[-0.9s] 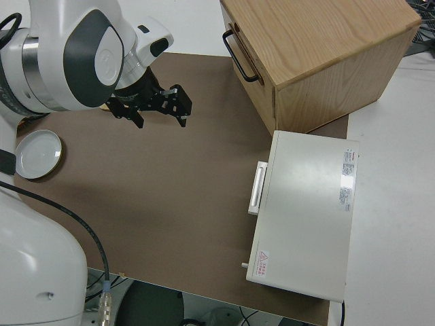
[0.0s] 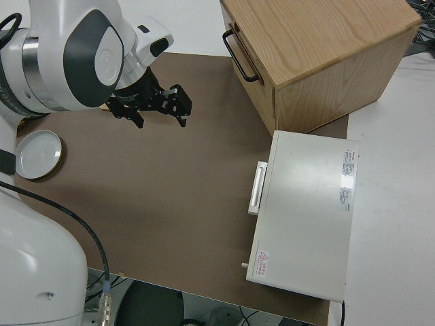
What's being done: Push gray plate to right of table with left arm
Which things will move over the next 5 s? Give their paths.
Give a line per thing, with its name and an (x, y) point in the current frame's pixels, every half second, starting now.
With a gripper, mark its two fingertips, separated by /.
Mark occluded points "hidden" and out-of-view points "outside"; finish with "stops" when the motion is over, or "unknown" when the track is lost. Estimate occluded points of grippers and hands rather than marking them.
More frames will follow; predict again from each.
gray plate: (38, 154) (38, 154) (38, 154) (38, 154) (38, 154) (38, 154) (38, 155) (40, 159) (56, 164) (72, 169) (89, 175)
left gripper: outside outside outside outside (20, 147)/(10, 155) (21, 151)/(14, 157) (22, 156)/(18, 159) (21, 157)/(18, 160) (35, 163)/(33, 166) (50, 169)/(48, 172) (66, 175)/(64, 178)

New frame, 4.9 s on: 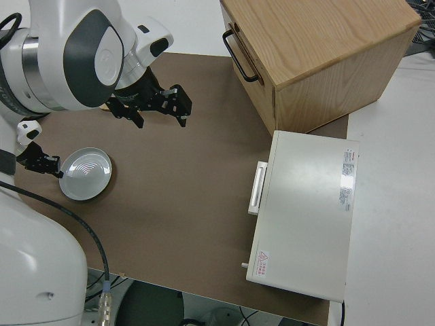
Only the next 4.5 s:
gray plate: (86, 174) (112, 180) (124, 184) (136, 188) (140, 189) stops
left gripper: (63, 174)/(61, 177) (87, 183)/(85, 187) (99, 189)/(97, 192) (111, 194)/(108, 197) (119, 193)/(109, 199) outside outside outside outside outside

